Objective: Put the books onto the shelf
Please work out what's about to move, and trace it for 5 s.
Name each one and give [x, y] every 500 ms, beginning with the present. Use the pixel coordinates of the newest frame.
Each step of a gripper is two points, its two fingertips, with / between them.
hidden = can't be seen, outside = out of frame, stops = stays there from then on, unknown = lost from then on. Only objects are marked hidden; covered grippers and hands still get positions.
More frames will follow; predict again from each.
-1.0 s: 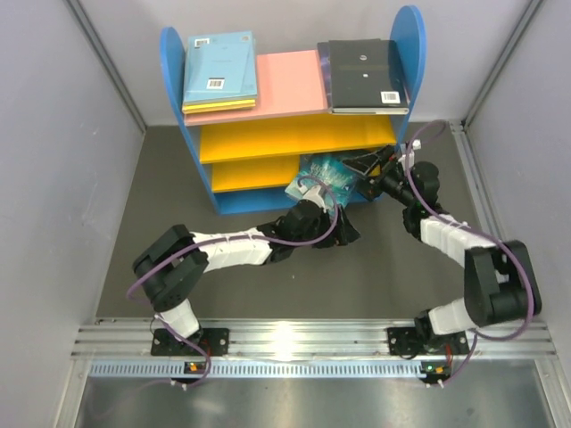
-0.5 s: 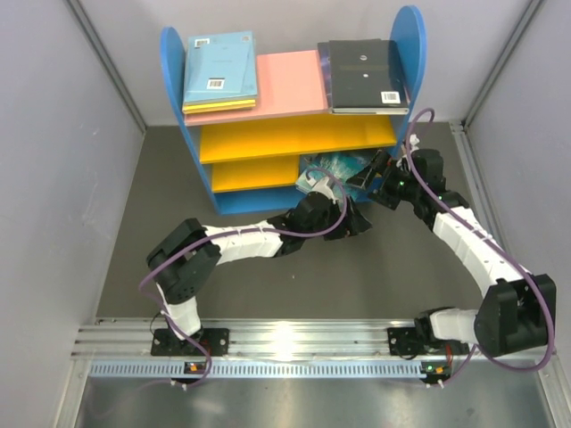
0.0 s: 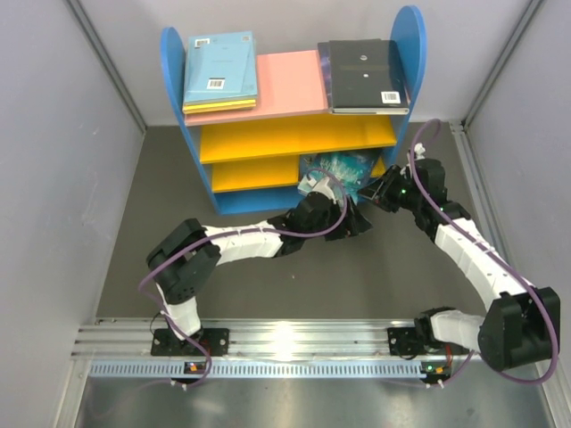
teal book: [335, 169] [331, 169] [327, 166] [326, 165] [326, 165] [326, 165] [321, 155] stops
robot's left gripper: [351, 230]/[371, 225] [326, 240]/[345, 238] [284, 260]/[302, 258] [279, 270]/[299, 268] [281, 275]/[300, 273] [287, 271]/[306, 270] [288, 270]/[307, 269] [288, 270]/[307, 269] [289, 270]/[308, 269] [233, 225]/[260, 221] [174, 244]/[203, 232]
robot's right gripper: [359, 192]/[362, 195] [359, 181]/[360, 183] [356, 169]/[357, 170] [354, 172]/[363, 180] [372, 186]/[372, 186] [331, 199]/[331, 199] [318, 185]/[318, 185] [325, 204]/[326, 204] [350, 231]/[370, 223] [379, 237]/[399, 226] [375, 245]/[395, 233]

